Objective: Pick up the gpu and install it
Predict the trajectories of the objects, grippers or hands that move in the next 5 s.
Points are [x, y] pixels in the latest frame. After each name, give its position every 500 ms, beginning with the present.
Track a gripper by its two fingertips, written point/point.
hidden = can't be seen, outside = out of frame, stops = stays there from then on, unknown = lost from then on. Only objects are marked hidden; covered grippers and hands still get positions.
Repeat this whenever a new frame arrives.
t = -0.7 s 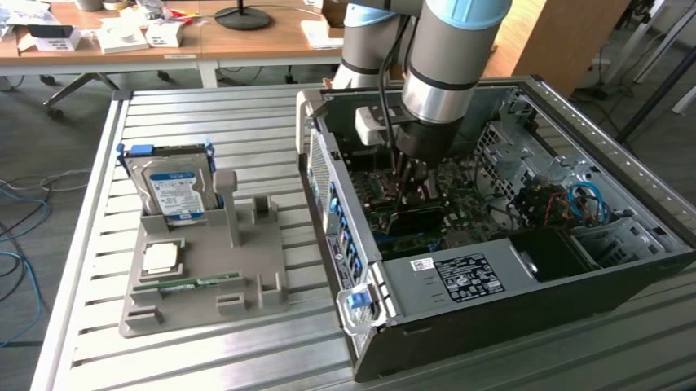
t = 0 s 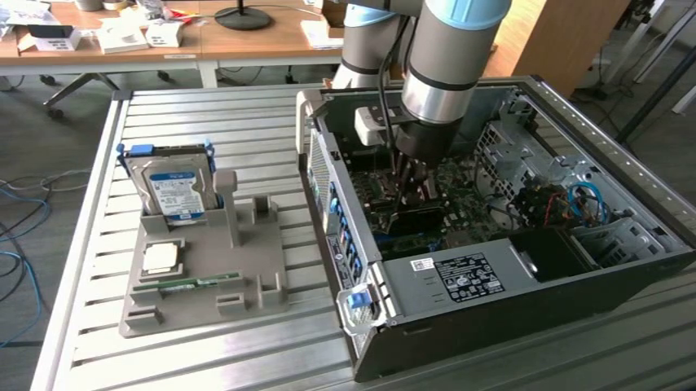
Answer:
gripper: [397, 224]/[397, 224] [397, 224]/[397, 224] [397, 224]/[397, 224] [398, 220]/[398, 221] [400, 216]/[400, 216] [400, 214]/[400, 214] [403, 213]/[403, 214] [407, 213]/[408, 213] stops

